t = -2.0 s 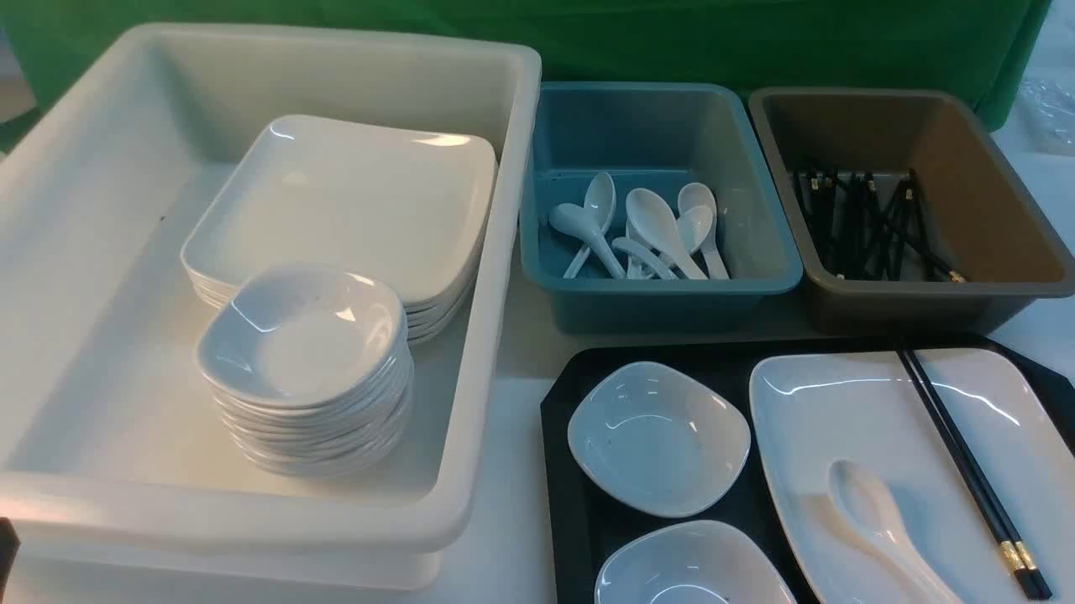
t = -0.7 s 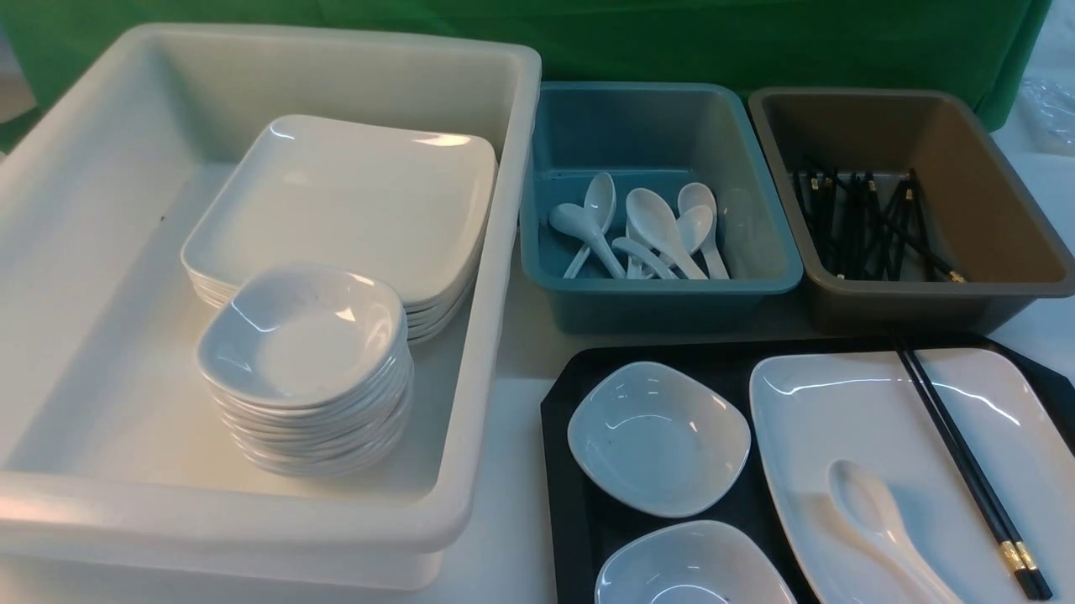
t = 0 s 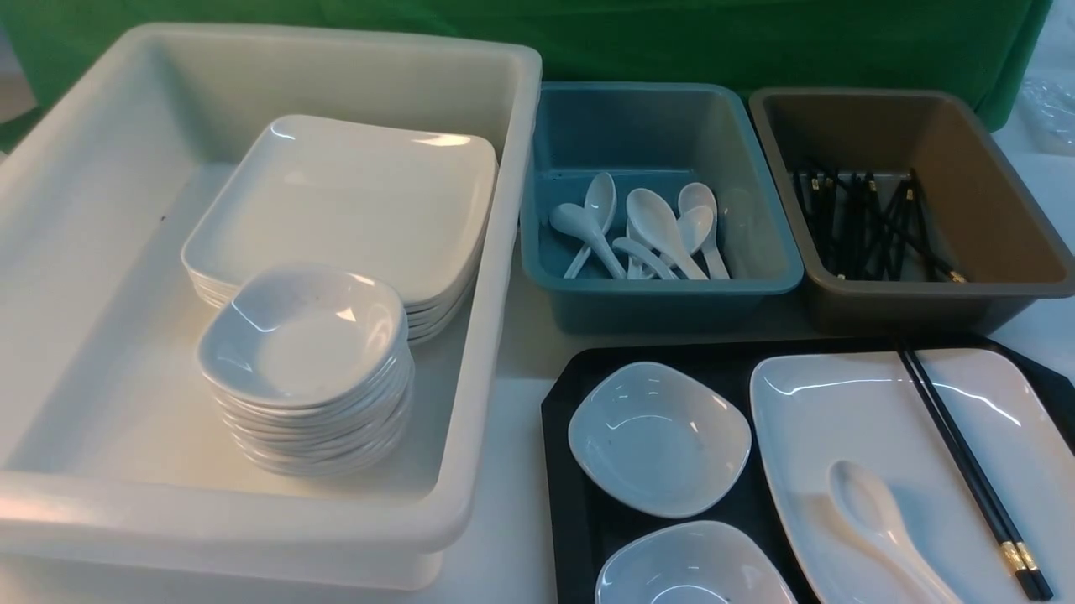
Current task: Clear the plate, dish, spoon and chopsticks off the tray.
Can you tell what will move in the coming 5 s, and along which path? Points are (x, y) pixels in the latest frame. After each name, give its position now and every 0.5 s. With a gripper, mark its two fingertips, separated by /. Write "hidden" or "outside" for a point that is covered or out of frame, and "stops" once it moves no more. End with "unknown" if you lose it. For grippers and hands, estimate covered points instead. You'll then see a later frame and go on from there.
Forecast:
black chopsticks with gold bands: (973, 471) (973, 471) (973, 471) (973, 471) (979, 473) (1021, 407) (1027, 140) (914, 151) (903, 177) (892, 204) (884, 225)
robot's left gripper: outside (131, 253)/(132, 253) (566, 375)/(567, 375) (800, 390)/(800, 390) (804, 387)/(804, 387) (826, 335)/(826, 335) (869, 90)/(870, 91) (823, 74)/(823, 74) (693, 151)/(693, 151) (649, 380)/(649, 380) (667, 436)/(667, 436)
robot's right gripper: outside outside outside (957, 495)/(1021, 494) (973, 504)/(993, 504) (1026, 495)/(1048, 495) (1010, 96)/(1032, 97) (894, 172)/(911, 172) (905, 171)/(960, 175) (974, 432)/(1000, 427) outside/(966, 597)

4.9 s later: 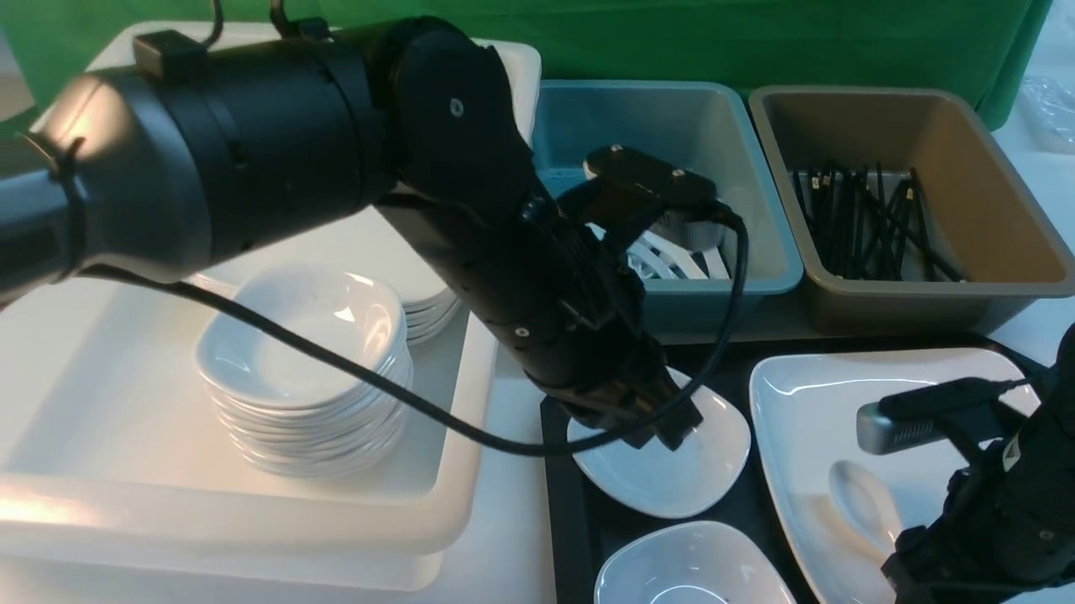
white soup spoon: (887, 532) (884, 436) (826, 261) (698, 170) (668, 228) hidden hidden (667, 232) hidden hidden (667, 232)
small white dish: (694, 586) (694, 586) (694, 586) (694, 586) (694, 586) (694, 586) (689, 586) (687, 589) (736, 542) (547, 430) (359, 318)
robot's left gripper: (650, 426)/(651, 426) (715, 444)/(715, 444) (652, 161)/(653, 161) (607, 42)/(607, 42) (636, 254)/(637, 254) (685, 519)/(688, 522) (621, 543)/(663, 592) (624, 591)/outside (686, 474)/(689, 477) (474, 162)/(479, 161) (227, 264)/(231, 262)
robot's right gripper: outside/(974, 594) (921, 601)/(939, 596) (822, 250)/(839, 249) (703, 153)/(727, 154) (779, 129)/(787, 128) (988, 301)/(992, 299) outside outside outside (935, 242)/(936, 239) (612, 203)/(614, 200)

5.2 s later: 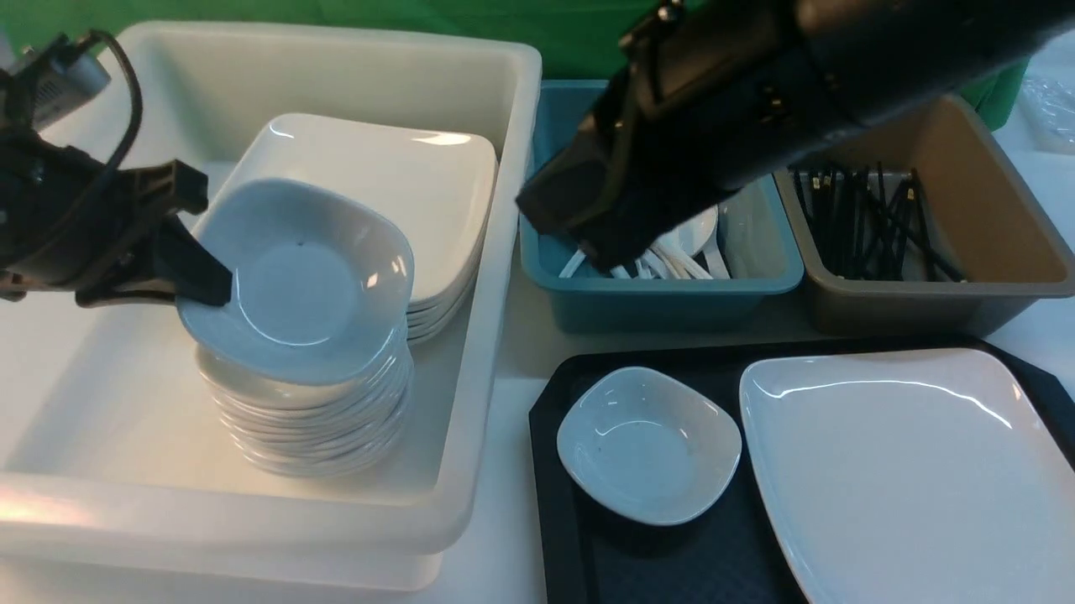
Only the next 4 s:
small white dish: (296, 280) (287, 311) (299, 330) stops
small white dish: (648, 445) (648, 445) (648, 445) (648, 445) (648, 444) (629, 435) (509, 385) (389, 336) (286, 294)
robot's left gripper: (219, 287)/(223, 286) (198, 314)/(217, 309) (156, 171)/(203, 168) (676, 369)/(678, 370) (664, 481)/(703, 544) (671, 486)/(685, 510) (724, 348)/(728, 352) (464, 104)/(468, 108) (340, 277)/(344, 279)
robot's right gripper: (534, 204)/(536, 201) (483, 217)/(486, 213) (768, 124)/(775, 118) outside outside outside (1016, 385)/(1023, 384) (860, 196)/(862, 195) (566, 262)/(569, 260)

